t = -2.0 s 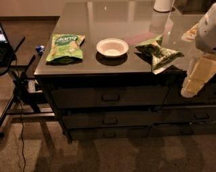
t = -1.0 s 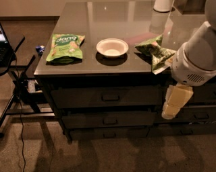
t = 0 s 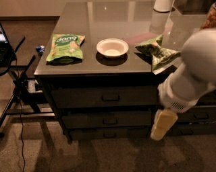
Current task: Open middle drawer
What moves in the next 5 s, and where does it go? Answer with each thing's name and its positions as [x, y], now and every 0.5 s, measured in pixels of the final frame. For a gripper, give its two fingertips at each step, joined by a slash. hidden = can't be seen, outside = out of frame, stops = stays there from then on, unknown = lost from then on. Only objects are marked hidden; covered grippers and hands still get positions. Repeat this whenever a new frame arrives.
robot gripper: [155, 138]/[159, 88] [145, 148]/[150, 102] [141, 152]/[147, 108] [137, 155]/[144, 114] [133, 155]/[141, 116] [130, 152]/[139, 117] [128, 151]/[137, 117] [126, 147]/[135, 115] [124, 144]/[134, 115] [123, 141]/[134, 114] [123, 139]/[133, 112]

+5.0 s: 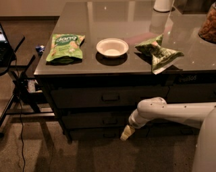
dark gray drawer with metal handle: [110, 119] [110, 119] [110, 119] [110, 119] [110, 119] [110, 121] [110, 123] stops
robot gripper: [123, 139]/[133, 112] [125, 137]/[134, 111] [126, 135]/[135, 111] [126, 134]/[135, 111] [126, 135]/[134, 112] [127, 141]/[134, 116] [128, 147]/[133, 121] [134, 159]/[138, 126] [130, 153]/[134, 123] [125, 147]/[131, 120] [123, 147]/[129, 121]

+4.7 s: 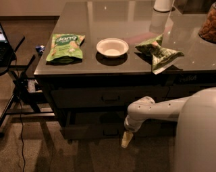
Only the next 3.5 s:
dark gray drawer with metal handle: [110, 125] [110, 125] [110, 126] [110, 128] [110, 132] [110, 134] [111, 135] [111, 136]
robot gripper: [124, 146]/[130, 120] [123, 147]/[128, 122] [125, 151]/[129, 125] [128, 157]/[131, 130] [132, 162]/[135, 135] [135, 166]/[138, 139] [138, 169]/[140, 142] [140, 171]/[142, 144]

